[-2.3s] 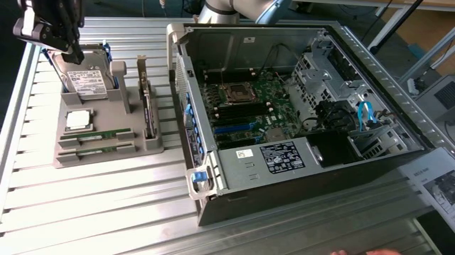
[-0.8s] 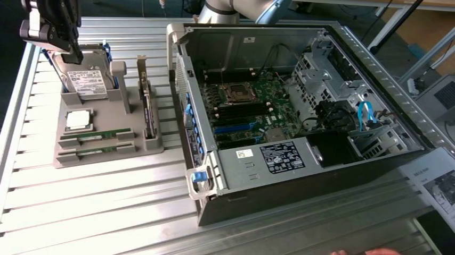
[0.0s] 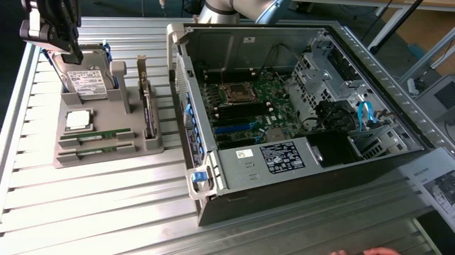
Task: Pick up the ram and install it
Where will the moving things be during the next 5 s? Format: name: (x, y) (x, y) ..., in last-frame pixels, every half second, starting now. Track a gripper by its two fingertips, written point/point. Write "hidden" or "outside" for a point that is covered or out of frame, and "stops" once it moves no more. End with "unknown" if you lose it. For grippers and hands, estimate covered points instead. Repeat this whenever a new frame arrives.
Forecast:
gripper: (51, 69)/(51, 69) (51, 69)/(51, 69) (51, 69)/(51, 69) (51, 69)/(51, 69) (51, 69)/(51, 69) (51, 69)/(51, 69) (51, 69)/(51, 69) (52, 64)/(49, 74) (53, 62)/(48, 75) (54, 64)/(49, 77) (56, 69)/(51, 81)

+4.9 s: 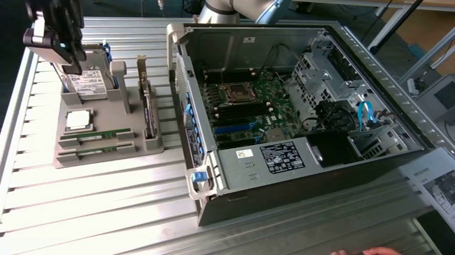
gripper: (56, 68)/(51, 81) (58, 72)/(53, 85) (60, 76)/(55, 89) (60, 76)/(56, 89) (60, 77)/(56, 90) (59, 80)/(55, 94) (59, 84)/(54, 98) (58, 88)/(54, 102) (58, 90)/(53, 104) (58, 91)/(54, 104) (60, 94)/(56, 108)

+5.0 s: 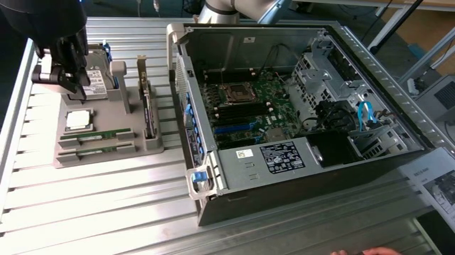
gripper: (60, 94)/(56, 108) (62, 98)/(58, 112) (64, 102)/(60, 115) (66, 105)/(61, 118) (67, 108)/(63, 122) (69, 112)/(65, 125) (71, 115)/(67, 128) (72, 118)/(68, 131) (74, 120)/(70, 133) (75, 123)/(71, 136) (76, 126)/(73, 138)

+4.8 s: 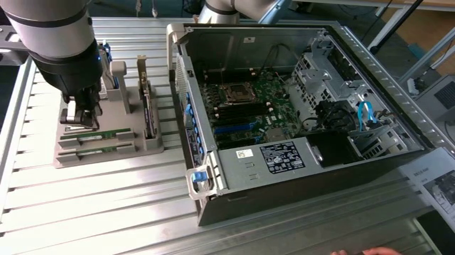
gripper: (76, 125)/(72, 137) (77, 127)/(74, 140) (78, 130)/(75, 142) (79, 131)/(76, 144) (80, 133)/(77, 145) (80, 133)/(77, 146) (80, 133)/(77, 146) (80, 133)/(77, 146) (80, 134)/(77, 146) (79, 137)/(77, 149) (79, 139)/(77, 152)

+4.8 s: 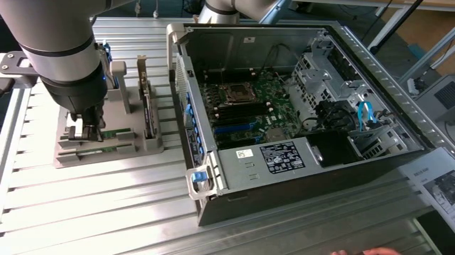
gripper: (79, 138)/(77, 151) (79, 140)/(76, 153) (79, 141)/(76, 154) (80, 142)/(77, 155) (81, 144)/(78, 157) (82, 145)/(79, 158) (83, 147)/(80, 160) stops

